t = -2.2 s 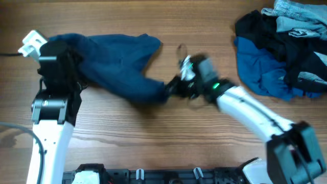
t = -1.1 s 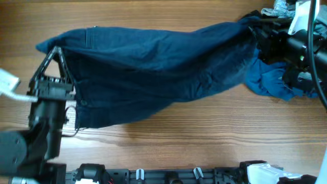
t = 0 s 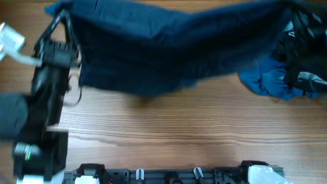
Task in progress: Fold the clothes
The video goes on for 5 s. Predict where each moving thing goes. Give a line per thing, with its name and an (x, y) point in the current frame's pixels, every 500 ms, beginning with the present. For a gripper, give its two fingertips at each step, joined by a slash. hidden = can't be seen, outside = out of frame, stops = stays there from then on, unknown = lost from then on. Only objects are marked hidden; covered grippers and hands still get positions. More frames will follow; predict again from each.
dark blue shorts: (165, 45) (162, 67) (157, 74) (155, 73) (153, 73) (152, 74) (152, 74) (152, 74) (152, 74) (154, 72) (155, 71)
robot's left gripper: (63, 13)/(64, 13) (75, 53)/(75, 53) (88, 37)/(89, 37) (101, 34)/(101, 34) (89, 37)/(104, 20) (82, 48)/(106, 35) (94, 97)/(111, 87) (109, 108)/(109, 108) (107, 102)/(107, 102) (108, 95)/(108, 95) (108, 95)/(108, 95)
robot's right gripper: (293, 6)/(294, 6) (287, 36)/(287, 36) (232, 15)/(232, 15) (209, 10)/(209, 10) (198, 13)/(216, 15) (210, 17)/(230, 25) (198, 55)/(215, 60) (205, 58)/(224, 62) (214, 65)/(233, 70) (206, 118)/(222, 127) (187, 119)/(195, 127)

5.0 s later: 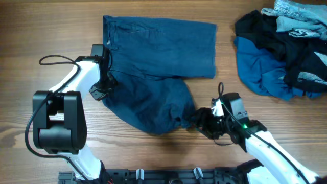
robot's right gripper: (187, 119)/(195, 127) (190, 115)/(190, 115) (196, 110)/(196, 110) (203, 93)/(213, 99) (179, 119)/(189, 126) (181, 117)/(191, 125) (182, 116)/(182, 116) (202, 99)/(203, 99) (192, 108)/(203, 117) (191, 112)/(194, 116) (199, 93)/(199, 93)

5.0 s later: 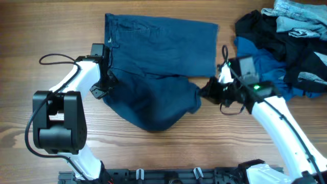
dark blue shorts: (156, 68) (156, 69) (156, 69) (156, 69) (156, 69) (158, 72) (160, 77) (162, 80) (162, 79) stops
robot's left gripper: (109, 93)/(109, 93) (109, 93)/(109, 93) (108, 93)/(108, 93) (108, 93)/(108, 93) (108, 93)/(108, 93) (108, 93)/(108, 92) (108, 92)/(108, 92) (108, 91)/(109, 91) (109, 90)/(109, 90) (109, 89)/(109, 89) (107, 37)/(122, 32)
robot's right gripper: (199, 93)/(199, 93) (203, 88)/(207, 90) (193, 137)/(198, 139) (186, 120)/(191, 126) (188, 105)/(191, 108) (181, 115)/(181, 115) (203, 106)/(203, 106) (189, 92)/(190, 92) (192, 98)/(210, 99) (195, 59)/(195, 59) (198, 53)/(199, 53)

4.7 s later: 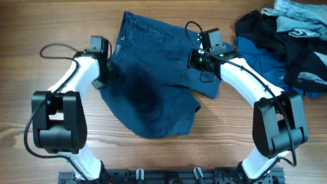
dark blue shorts: (161, 77) (160, 77) (160, 77) (152, 74) (144, 70) (137, 67) (137, 67) (137, 67) (137, 67) (136, 69) (135, 71)
robot's left gripper: (110, 83)/(110, 83) (123, 25)/(144, 23) (135, 37)/(154, 37) (100, 41)/(117, 33) (90, 43)/(110, 32) (87, 88)/(111, 73) (100, 117)/(114, 100) (89, 116)/(97, 93) (84, 97)/(87, 85) (87, 88)/(87, 88) (84, 89)/(85, 89)
robot's right gripper: (191, 61)/(191, 61) (206, 52)/(207, 53) (207, 65)/(208, 65) (206, 65)/(208, 66) (201, 68)/(210, 72) (197, 95)/(207, 97) (171, 121)/(180, 122) (172, 124)/(181, 124) (171, 126)/(181, 126) (171, 126)/(181, 126) (167, 126)/(176, 128)

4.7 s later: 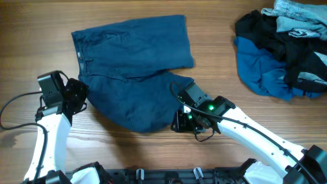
robot's right gripper: (172, 128)/(180, 129) (166, 126)/(175, 127) (167, 95)/(167, 95) (159, 117)/(180, 113) (173, 118)/(174, 118) (168, 117)/(181, 115) (167, 124)/(184, 122) (174, 121)/(174, 121) (172, 127)/(188, 126) (178, 123)/(178, 123) (195, 104)/(195, 104)

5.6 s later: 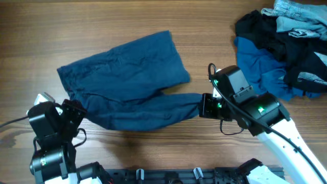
dark blue shorts: (129, 85) (125, 71) (120, 57) (122, 64) (120, 65) (116, 63) (113, 61) (111, 65) (109, 71) (112, 66) (116, 61)
robot's left gripper: (77, 101)/(77, 101) (73, 98)/(74, 97) (61, 75)/(61, 74) (68, 77)/(68, 77) (63, 89)/(63, 88) (58, 77)/(58, 76) (59, 85)/(59, 85) (53, 94)/(58, 81) (56, 106)/(73, 85) (74, 114)/(94, 97) (75, 113)/(93, 97)
robot's right gripper: (199, 107)/(200, 107) (171, 73)/(171, 73) (177, 51)/(177, 51) (180, 59)/(180, 59) (175, 46)/(175, 46) (163, 41)/(163, 40) (165, 50)/(165, 50) (166, 56)/(166, 56) (167, 59)/(167, 59) (164, 52)/(164, 52) (163, 35)/(163, 35)

